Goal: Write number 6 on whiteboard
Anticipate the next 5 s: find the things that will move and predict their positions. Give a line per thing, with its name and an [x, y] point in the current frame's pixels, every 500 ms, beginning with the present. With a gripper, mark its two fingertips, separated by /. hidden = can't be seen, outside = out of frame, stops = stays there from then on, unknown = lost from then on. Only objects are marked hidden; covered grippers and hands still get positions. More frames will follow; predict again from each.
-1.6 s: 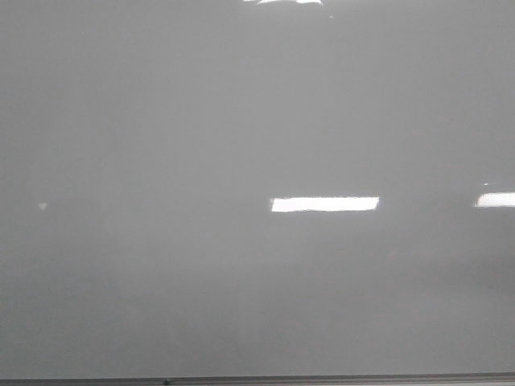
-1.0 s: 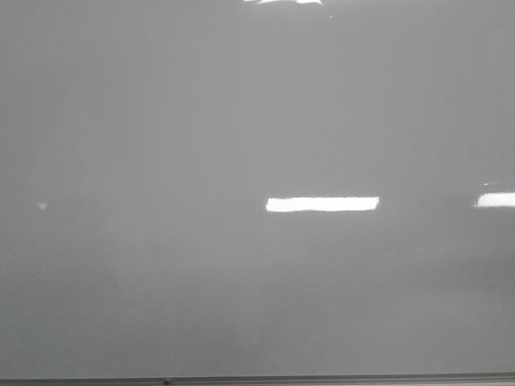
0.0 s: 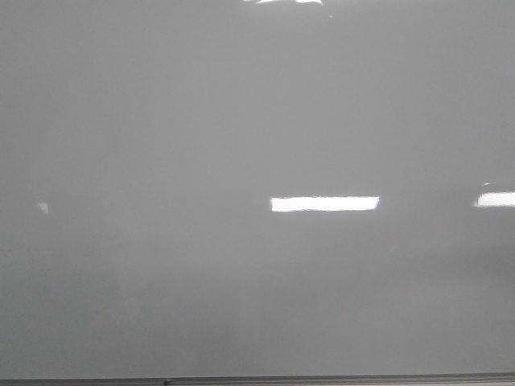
black whiteboard marker with taped grip: hidden hidden hidden hidden hidden hidden hidden hidden hidden [206, 126] [278, 107]
robot's left gripper: outside outside outside outside outside outside outside [44, 175]/[52, 180] [242, 144]/[243, 160] [260, 153]/[261, 170] [261, 152]/[262, 169]
robot's right gripper: outside outside outside outside outside outside outside outside [508, 91]/[494, 48] [253, 93]/[282, 64] [267, 111]/[275, 100]

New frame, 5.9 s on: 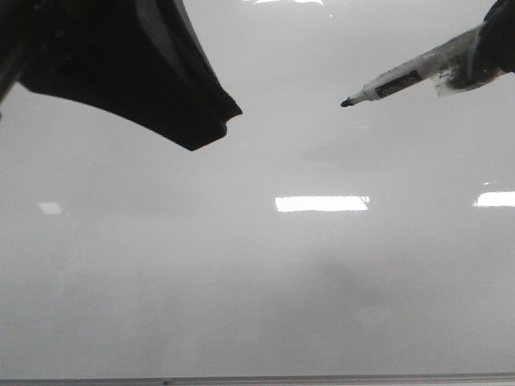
black whiteboard marker with taped grip: [431, 68] [375, 71] [297, 77] [273, 103] [256, 148] [238, 109] [207, 69] [181, 39] [166, 42] [139, 43] hidden
robot's left gripper: [278, 131]/[279, 146] [107, 64]/[107, 64] outside outside outside outside outside/[161, 22] [236, 73]/[242, 115] [255, 79]/[259, 99] [153, 78]/[158, 91] outside
robot's right gripper: outside [447, 63]/[460, 56] [319, 90]/[334, 83] [282, 121]/[296, 116] [306, 136]/[319, 130] [321, 49]/[332, 39] [289, 68]/[289, 51] [272, 60]/[272, 42] [270, 67]/[270, 43] [479, 24]/outside outside

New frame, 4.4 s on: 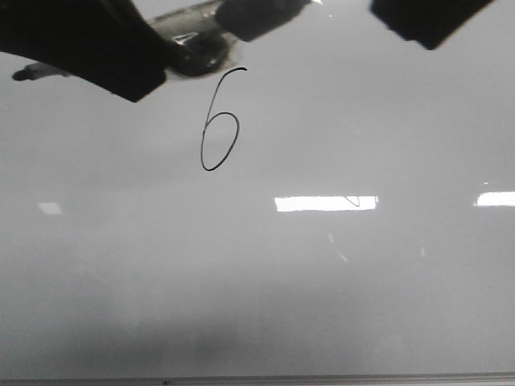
robot's left gripper: [204, 81]/[208, 96] outside outside outside outside outside outside outside outside outside outside
robot's right gripper: [395, 17]/outside outside outside stops

